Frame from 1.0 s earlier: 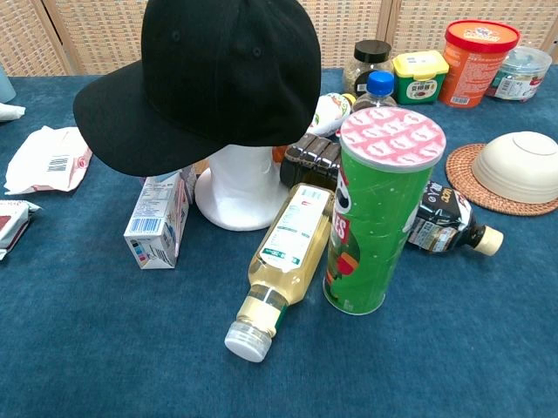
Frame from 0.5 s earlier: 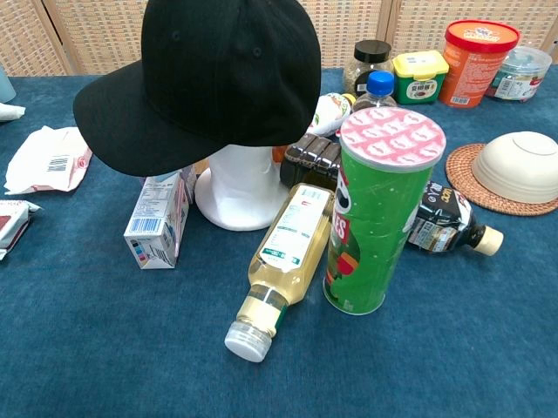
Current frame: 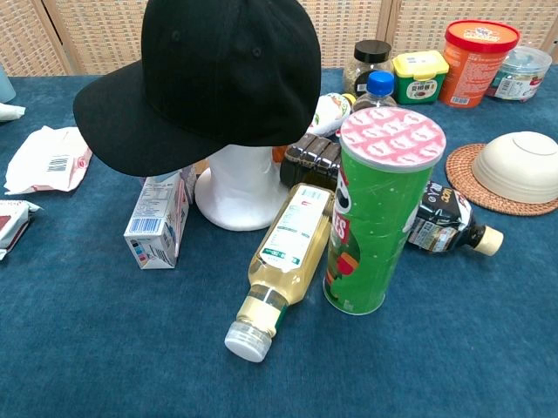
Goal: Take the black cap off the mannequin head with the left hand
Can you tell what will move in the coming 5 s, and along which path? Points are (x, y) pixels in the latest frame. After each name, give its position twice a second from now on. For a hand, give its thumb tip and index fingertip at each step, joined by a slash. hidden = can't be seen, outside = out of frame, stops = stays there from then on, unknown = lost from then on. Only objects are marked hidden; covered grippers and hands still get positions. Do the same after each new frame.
black baseball cap: (206, 79) (206, 79) (206, 79) (207, 79) (211, 75) (205, 76) (197, 63) (195, 37) (262, 4) hidden (80, 14)
left robot hand: outside outside (65, 137)/(28, 2) (96, 143)/(91, 4) (112, 138)/(117, 1) (100, 129)/(119, 66) (85, 102)/(100, 61) (82, 54)/(89, 13) outside outside outside

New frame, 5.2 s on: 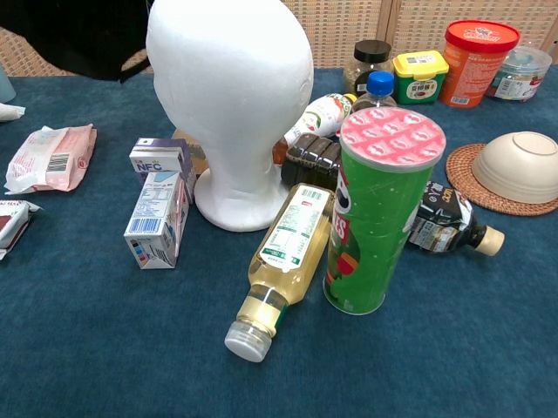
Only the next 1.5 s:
black baseball cap: (80, 14) (92, 78) (105, 106) (98, 132)
left robot hand: outside (20, 61)/(28, 42) (17, 144)/(33, 54) outside

